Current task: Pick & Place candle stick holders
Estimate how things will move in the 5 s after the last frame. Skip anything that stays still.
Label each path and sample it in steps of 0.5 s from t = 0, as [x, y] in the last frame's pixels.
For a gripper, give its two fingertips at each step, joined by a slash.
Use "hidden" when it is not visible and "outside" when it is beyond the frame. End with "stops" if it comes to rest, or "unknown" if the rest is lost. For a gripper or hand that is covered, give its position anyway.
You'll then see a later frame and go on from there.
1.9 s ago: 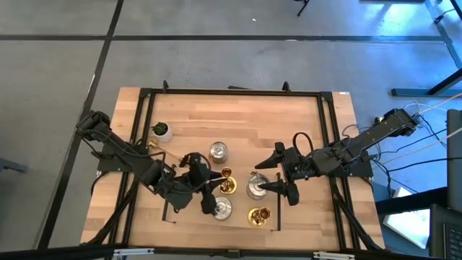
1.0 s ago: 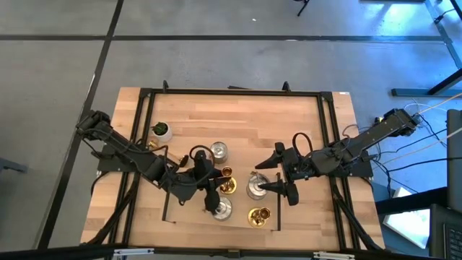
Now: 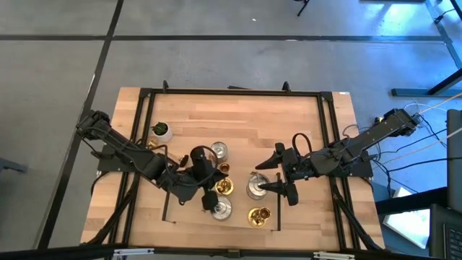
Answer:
robot's left gripper: [228, 174]/[228, 175] [229, 174]/[229, 175] [226, 176]/[227, 180] [223, 178]/[225, 185] [202, 169]/[205, 175] [186, 145]/[191, 148] [196, 131]/[199, 136] [202, 126]/[204, 130] [216, 120]/[217, 125] [218, 142]/[217, 147] [217, 141]/[215, 147]
robot's right gripper: [258, 187]/[256, 169] [258, 187]/[256, 169] [258, 187]/[256, 169] [258, 187]/[256, 169] [258, 186]/[256, 169] [268, 151]/[265, 137] [267, 118]/[264, 103] [259, 134]/[254, 119] [257, 146]/[253, 132] [255, 153]/[250, 140] [254, 153]/[250, 140]

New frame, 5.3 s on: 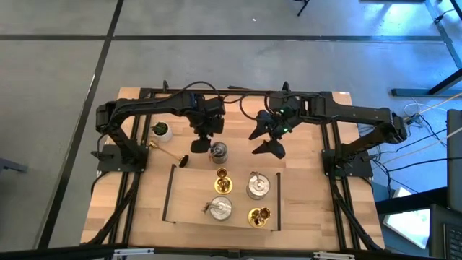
robot's left gripper: [213, 138]/[210, 148] [216, 130]/[217, 147] [215, 131]/[223, 146] [214, 139]/[226, 152] [215, 142]/[227, 153] [213, 143]/[224, 155] [212, 145]/[224, 157] [213, 146]/[224, 159] [221, 141]/[230, 156] [220, 140]/[225, 157] [227, 142]/[237, 156]
robot's right gripper: [253, 153]/[249, 140] [267, 166]/[264, 148] [291, 166]/[283, 149] [300, 161]/[292, 144] [300, 159]/[293, 142] [300, 157]/[293, 140] [299, 157]/[291, 139] [297, 157]/[290, 140] stops

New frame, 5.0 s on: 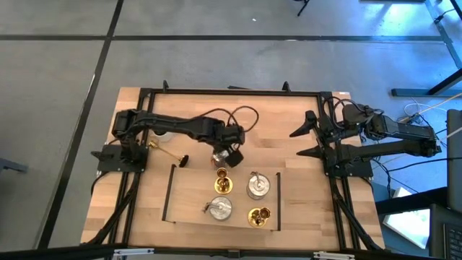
robot's left gripper: [227, 142]/[237, 156] [219, 153]/[237, 149] [229, 140]/[246, 139] [228, 140]/[245, 136] [229, 141]/[246, 140] [232, 137]/[249, 136] [231, 138]/[249, 138] [226, 142]/[243, 146] [216, 144]/[233, 151] [216, 146]/[232, 154] [213, 149]/[229, 157]

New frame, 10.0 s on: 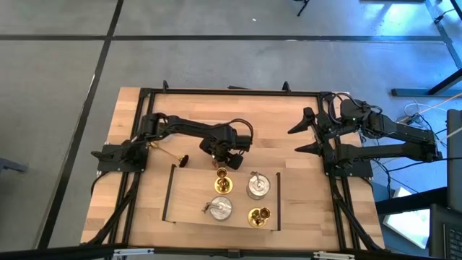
silver candle holder: [220, 157] [219, 157] [212, 146] [199, 142] [190, 151] [186, 159] [184, 168] [184, 173] [184, 176] stops
robot's left gripper: [213, 155]/[227, 164] [212, 154]/[225, 162] [206, 144]/[220, 152] [191, 136]/[206, 144] [185, 152]/[201, 159] [182, 158]/[195, 170] [182, 163]/[187, 181] [184, 163]/[184, 183] [184, 164]/[183, 184] [185, 168]/[184, 187] [187, 170]/[186, 189]
robot's right gripper: [295, 150]/[288, 133] [295, 150]/[288, 134] [294, 150]/[288, 134] [294, 150]/[288, 133] [293, 146]/[287, 129] [292, 149]/[284, 133] [291, 147]/[284, 132] [288, 147]/[283, 132] [285, 150]/[280, 136] stops

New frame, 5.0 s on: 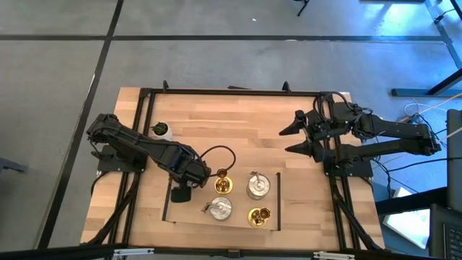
robot's left gripper: [187, 170]/[186, 189] [187, 170]/[187, 189] [187, 169]/[188, 189] [187, 172]/[188, 192] [187, 172]/[188, 192] [185, 170]/[186, 191] [186, 168]/[187, 189] [191, 160]/[195, 182] [198, 139]/[207, 158] [194, 113]/[210, 128] [187, 106]/[207, 108]

